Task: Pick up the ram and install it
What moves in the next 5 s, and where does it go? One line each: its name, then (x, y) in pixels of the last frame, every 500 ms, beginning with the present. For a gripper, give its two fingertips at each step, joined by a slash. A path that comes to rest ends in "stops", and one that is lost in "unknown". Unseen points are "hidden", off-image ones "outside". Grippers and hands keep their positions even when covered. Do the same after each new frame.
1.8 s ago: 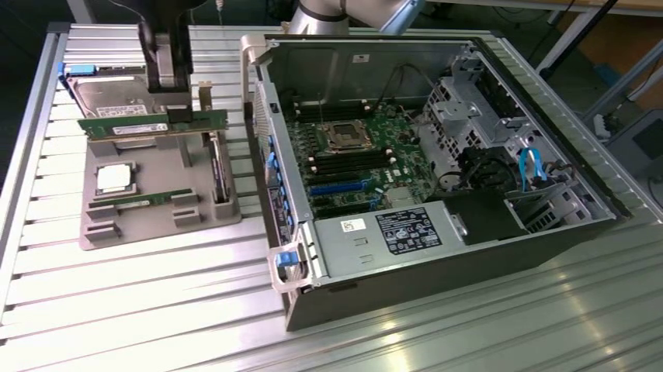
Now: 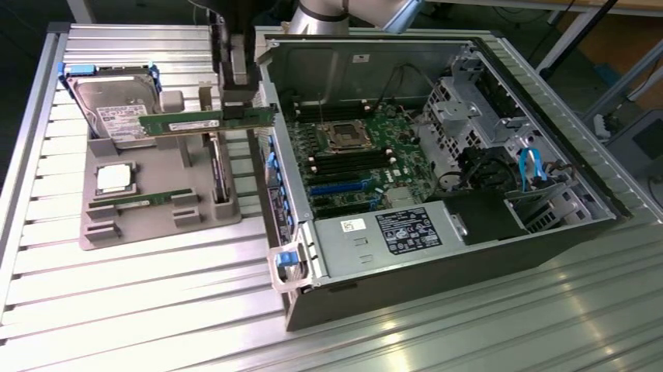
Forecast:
green RAM stick: (208, 122) (240, 119) (273, 117) (305, 114) (334, 112) (359, 111) (385, 109) (399, 107) (397, 103) (395, 99) (391, 91)
gripper: (209, 126)/(210, 127) (241, 124)/(241, 125) (267, 122)/(268, 123) (304, 119)/(304, 120) (326, 118)/(326, 119) (355, 116)/(355, 117) (380, 114)/(381, 115) (397, 113)/(398, 114) (397, 113)/(398, 114) (392, 103)/(393, 104) (388, 96)/(388, 97)

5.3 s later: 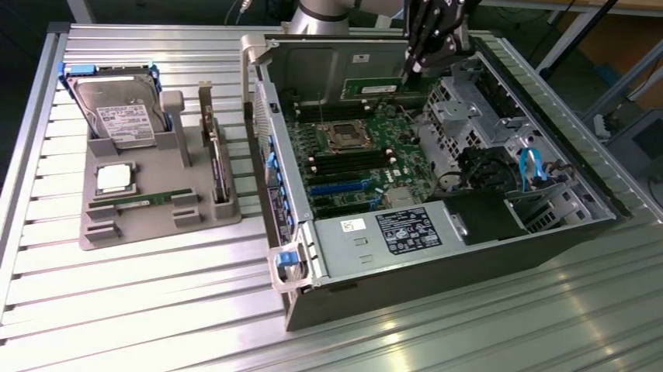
green RAM stick: (388, 87) (386, 81) (384, 77) (382, 81) (380, 86) (378, 90) (376, 91) (374, 92) (371, 94) stops
gripper: (386, 92)/(386, 93) (382, 84)/(382, 85) (379, 80)/(380, 80) (378, 83)/(378, 84) (376, 88)/(376, 89) (374, 93)/(374, 94) (373, 96)/(373, 97) (368, 96)/(369, 97) (368, 96)/(368, 97) (366, 99)/(367, 100) (365, 102)/(366, 102)

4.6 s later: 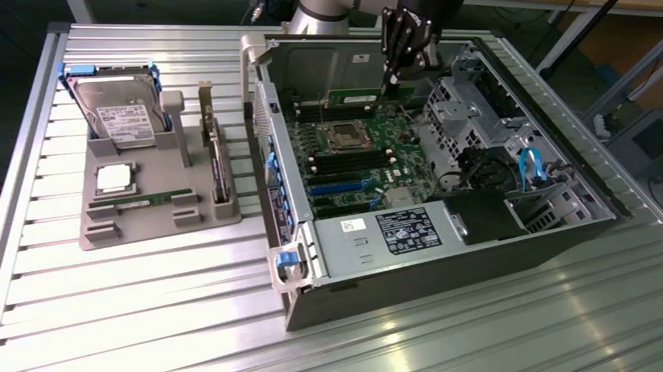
green RAM stick: (369, 97) (368, 98) (368, 98) (367, 99) (367, 100) (367, 101) (367, 102) (365, 106) (363, 113) (361, 119) (360, 123)
gripper: (366, 100)/(367, 101) (365, 102)/(366, 102) (365, 102)/(366, 102) (365, 103)/(365, 104) (364, 104)/(365, 105) (364, 104)/(365, 105) (364, 104)/(365, 105) (363, 108)/(363, 109) (360, 116)/(360, 117) (358, 121)/(359, 122) (357, 126)/(357, 127)

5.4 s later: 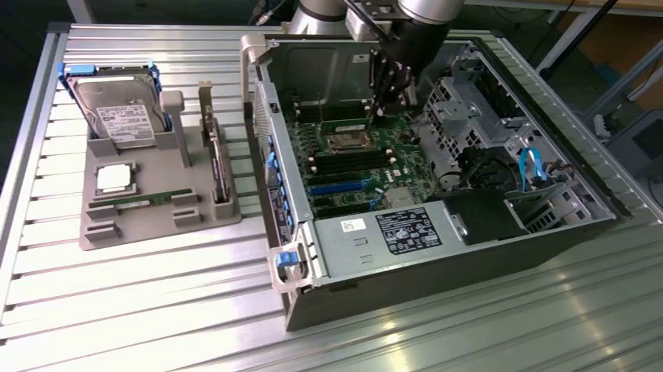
green RAM stick: (358, 126) (358, 129) (357, 132) (356, 135) (355, 139) (354, 141) (353, 143) stops
gripper: (356, 129)/(356, 129) (355, 132)/(355, 133) (353, 135)/(354, 136) (352, 138)/(353, 139) (351, 141)/(351, 142) (350, 144)/(350, 145) (349, 146)/(350, 147) (349, 148)/(349, 149) (348, 150)/(348, 150) (348, 150)/(349, 150) (355, 149)/(355, 150)

